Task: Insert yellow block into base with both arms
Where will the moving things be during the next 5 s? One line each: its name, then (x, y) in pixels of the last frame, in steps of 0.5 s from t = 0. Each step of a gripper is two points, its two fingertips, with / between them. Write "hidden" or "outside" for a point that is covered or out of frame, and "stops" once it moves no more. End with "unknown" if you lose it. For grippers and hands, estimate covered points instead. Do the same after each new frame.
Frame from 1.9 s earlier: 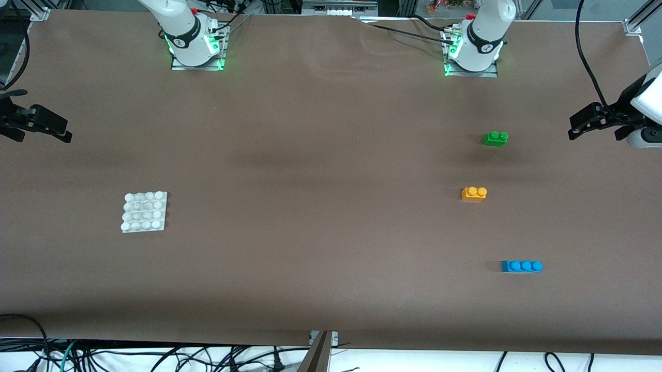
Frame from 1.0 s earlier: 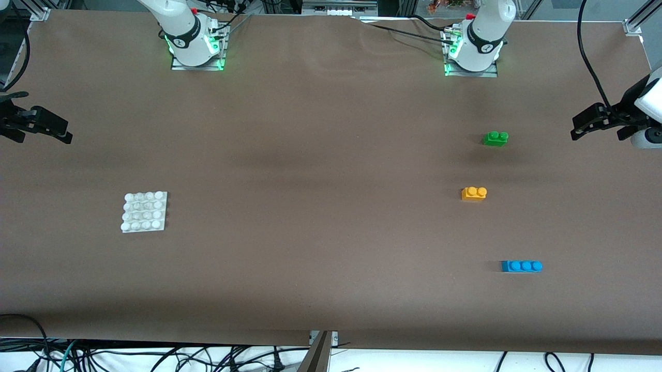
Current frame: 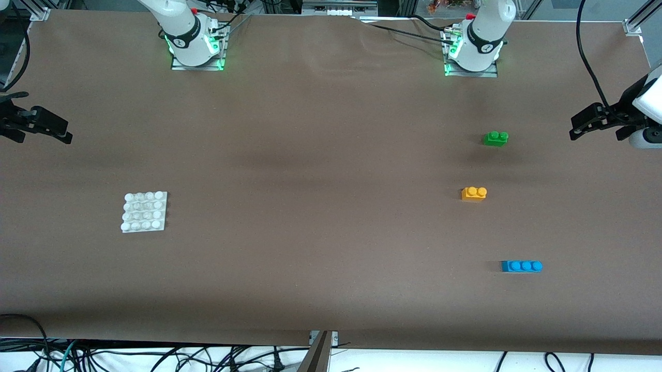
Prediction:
robot's right gripper: (24, 138)/(68, 140) (25, 140)/(69, 142) (26, 142)/(70, 143) (25, 142)/(69, 144) (24, 142)/(68, 144) (41, 162)/(83, 163) (70, 184)/(108, 185) (90, 203)/(123, 203) (107, 214)/(137, 213) (114, 216)/(143, 216) (117, 216)/(145, 215)

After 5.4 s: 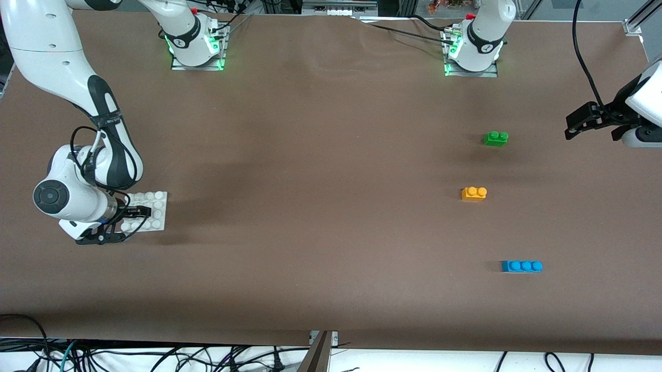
white studded base: (145, 212) (145, 212) (159, 213) (192, 211) (243, 202) (289, 191) (325, 184) stops
robot's right gripper: (117, 216)/(145, 215) (119, 216)/(147, 214) (133, 216)/(161, 214) (171, 215)/(199, 216) (224, 205)/(251, 206) (275, 187)/(301, 190) (307, 179)/(333, 181) (312, 179)/(339, 180) (299, 181)/(329, 178) (221, 203)/(256, 200) (149, 196)/(188, 195)

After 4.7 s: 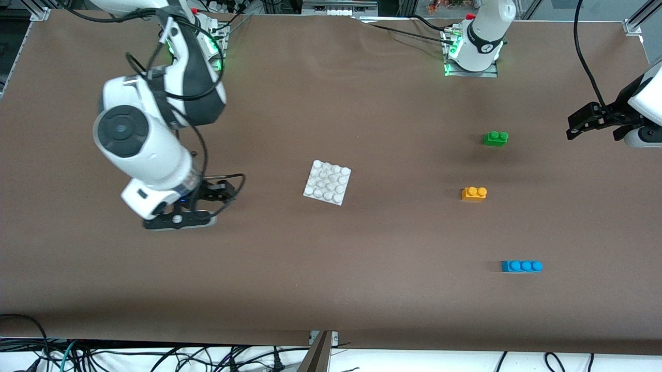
robot's left gripper: (570, 135)/(613, 135) (567, 135)/(611, 136) (557, 133)/(600, 135) (549, 120)/(593, 123) (549, 122)/(592, 125) (526, 146)/(564, 148) (492, 153)/(526, 158) (481, 176)/(512, 180) (471, 184)/(500, 188) (466, 189)/(493, 192) (463, 189)/(488, 191)
robot's right gripper: (188, 204)/(226, 201) (117, 189)/(159, 191) (18, 168)/(63, 165) outside/(44, 144) (8, 146)/(55, 143) stops

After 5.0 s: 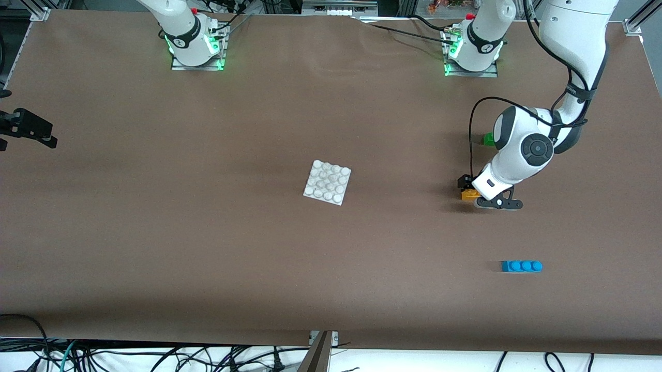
yellow block: (474, 193) (473, 193) (462, 186) hidden (331, 153) (331, 160) (330, 169) (329, 173) stops
robot's left gripper: (463, 189)/(487, 191) (466, 190)/(484, 191) (454, 182)/(472, 185) (363, 148)/(381, 157) (322, 144)/(339, 151) (323, 154)/(341, 160) (323, 163)/(340, 169) (323, 167)/(340, 172) (321, 167)/(338, 173) (321, 168)/(337, 174) (315, 167)/(341, 175)

